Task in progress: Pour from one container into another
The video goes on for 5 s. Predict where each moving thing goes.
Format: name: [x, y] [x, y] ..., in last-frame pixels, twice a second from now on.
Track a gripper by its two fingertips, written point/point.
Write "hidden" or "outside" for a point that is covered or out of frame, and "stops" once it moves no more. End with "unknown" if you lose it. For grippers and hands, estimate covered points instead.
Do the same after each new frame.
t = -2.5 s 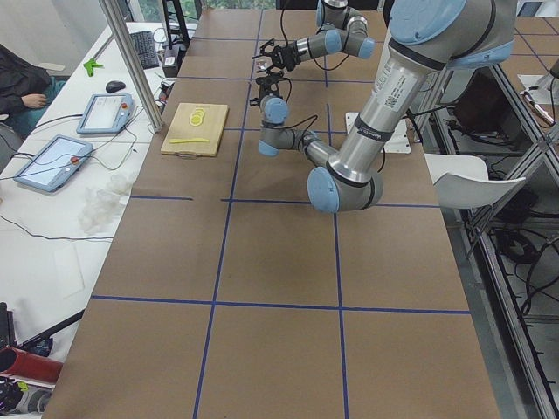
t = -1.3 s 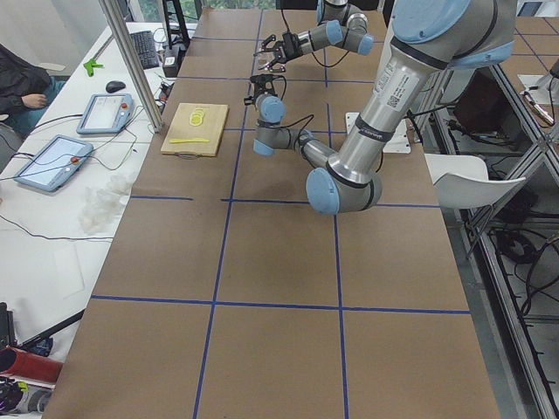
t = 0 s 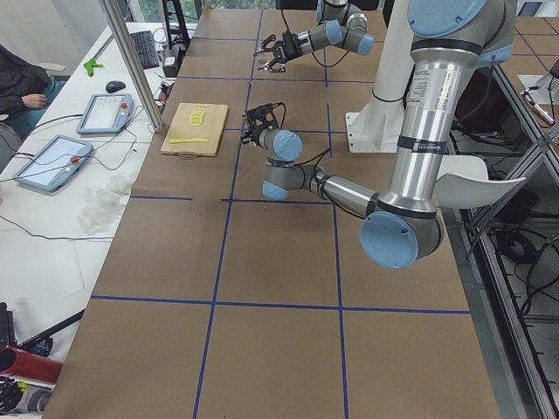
steel jigger: [248, 124] [247, 144] [243, 155] [241, 156] [245, 150] [248, 153] [250, 164] [253, 167] [258, 169] [262, 170] [263, 174]
robot's left gripper: [247, 131]/[252, 129] [247, 152]/[251, 149] [237, 166]/[240, 162] [236, 163]/[239, 158] [244, 146]/[247, 141] [244, 157]/[247, 151] [244, 170]/[247, 165] [252, 181]/[255, 177] [255, 178]/[256, 174] stops

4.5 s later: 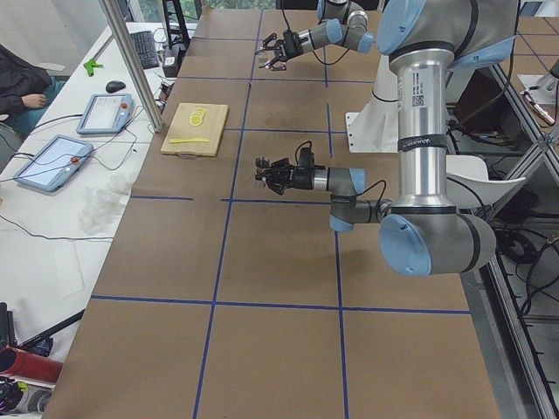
steel jigger: [262, 170] [263, 174] [265, 177] [267, 180] [269, 182] [271, 184] [273, 188] [274, 193] stops
robot's left gripper: [255, 177]/[256, 173] [258, 179]/[259, 175] [259, 182]/[260, 177] [257, 186]/[258, 182] [261, 188]/[262, 184] [265, 190]/[267, 186] [268, 193]/[269, 190] [269, 197]/[271, 193] stops

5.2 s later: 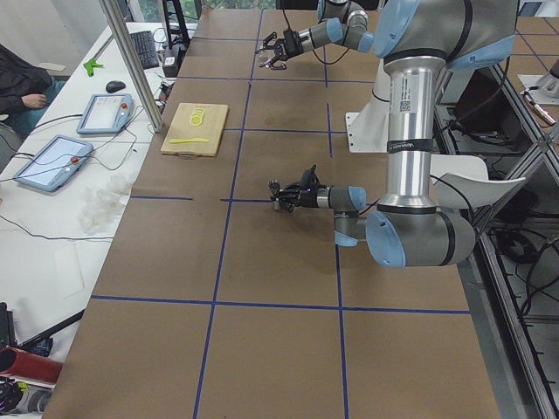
robot's left gripper: [271, 199]/[272, 195] [271, 198]/[272, 195] [271, 199]/[273, 195] [271, 199]/[273, 195] [272, 199]/[273, 195] [272, 200]/[274, 195] [272, 201]/[275, 194] [272, 204]/[279, 189] [270, 198]/[277, 180] [269, 185]/[277, 167] [258, 186]/[272, 172]

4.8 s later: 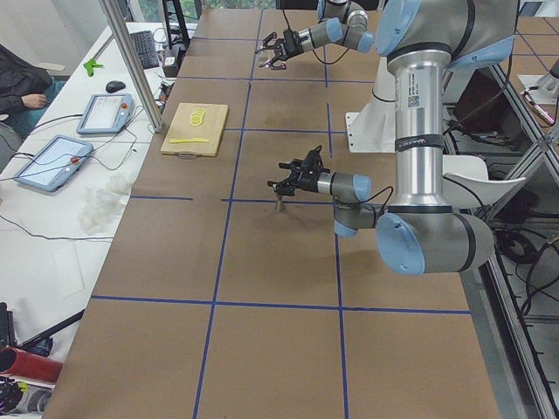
robot's left gripper: [267, 183]/[277, 167] [241, 193]/[258, 182] [209, 223]/[230, 214] [190, 270]/[210, 252] [217, 302]/[228, 275] [230, 310]/[236, 279] stops
robot's right gripper: [256, 63]/[253, 51] [256, 63]/[253, 51] [256, 63]/[253, 51] [256, 63]/[253, 51] [256, 62]/[253, 50] [256, 62]/[253, 50] [257, 62]/[253, 50] [257, 63]/[254, 51] [258, 63]/[256, 52] [262, 62]/[260, 53] [264, 63]/[264, 56]

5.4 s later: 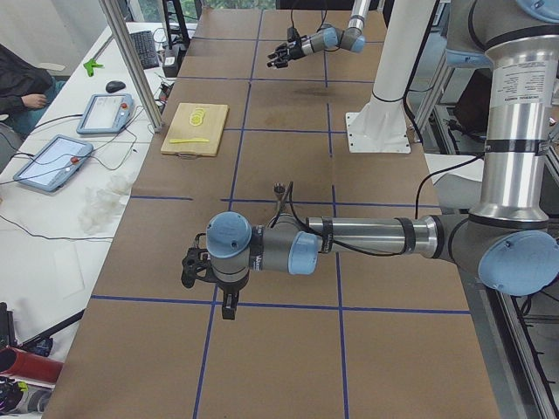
small clear glass cup: [272, 62] [274, 66] [276, 68] [278, 70] [280, 72] stops
robot's right gripper: [265, 64]/[266, 58] [268, 68]/[269, 62] [271, 70]/[272, 65] [272, 73]/[274, 68] [274, 75]/[275, 69] [274, 75]/[275, 70] [274, 76]/[275, 70] [275, 78]/[277, 68] [274, 73]/[275, 63] [266, 66]/[267, 54] [258, 60]/[256, 48]

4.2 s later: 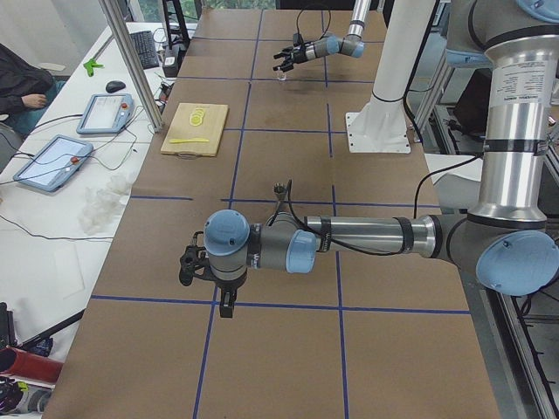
robot's right gripper: [271, 69]/[272, 58] [261, 63]/[261, 51] [256, 55]/[254, 43] [259, 35]/[254, 23] [266, 13]/[262, 4] [279, 7]/outside [286, 9]/[286, 1] stops

